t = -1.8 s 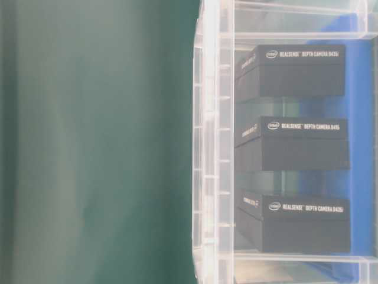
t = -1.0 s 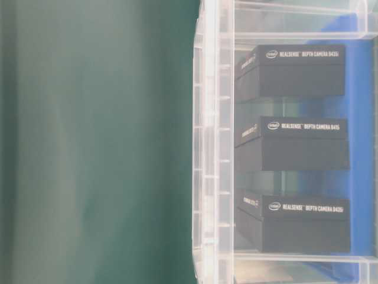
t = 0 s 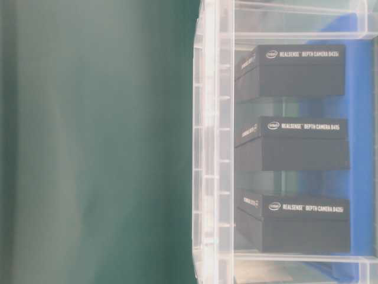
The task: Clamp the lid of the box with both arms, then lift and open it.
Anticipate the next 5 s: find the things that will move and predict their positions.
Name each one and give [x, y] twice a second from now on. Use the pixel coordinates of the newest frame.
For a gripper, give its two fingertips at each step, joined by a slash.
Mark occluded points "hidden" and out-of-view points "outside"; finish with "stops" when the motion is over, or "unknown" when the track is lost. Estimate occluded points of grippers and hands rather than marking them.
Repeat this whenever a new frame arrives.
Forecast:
clear plastic lid: [205, 150] [205, 150] [205, 150] [205, 149] [205, 144] [204, 143] [204, 144] [204, 148] [194, 148] [177, 148] [161, 147]
right gripper: outside outside outside outside outside [239, 1]/[239, 1] [239, 2]/[239, 2] [240, 5]/[240, 5] [233, 6]/[233, 6] [217, 4]/[217, 4] [202, 2]/[202, 2]

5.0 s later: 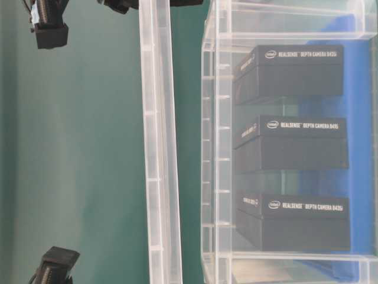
clear plastic lid: [161, 147] [157, 149] [154, 150] [168, 143] [213, 141] [302, 146] [352, 147] [365, 149] hidden hidden hidden

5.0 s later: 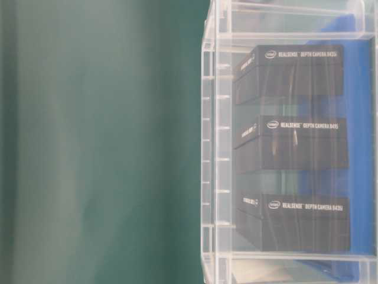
right gripper: outside outside outside [33, 21]/[39, 18] [75, 13]/[80, 10] [106, 5]/[112, 3] [120, 9]/[126, 7] [123, 17]/[129, 14] [127, 19]/[134, 15] stops

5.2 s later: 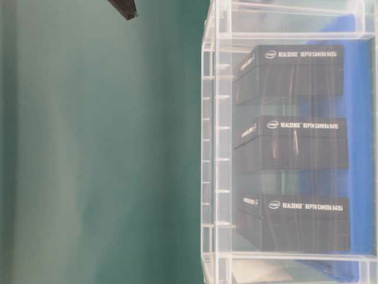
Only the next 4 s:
right gripper: [129, 20]/[136, 16] [130, 19]/[137, 16] [132, 18]/[139, 14] [136, 18]/[143, 14] [138, 18]/[145, 15] stops

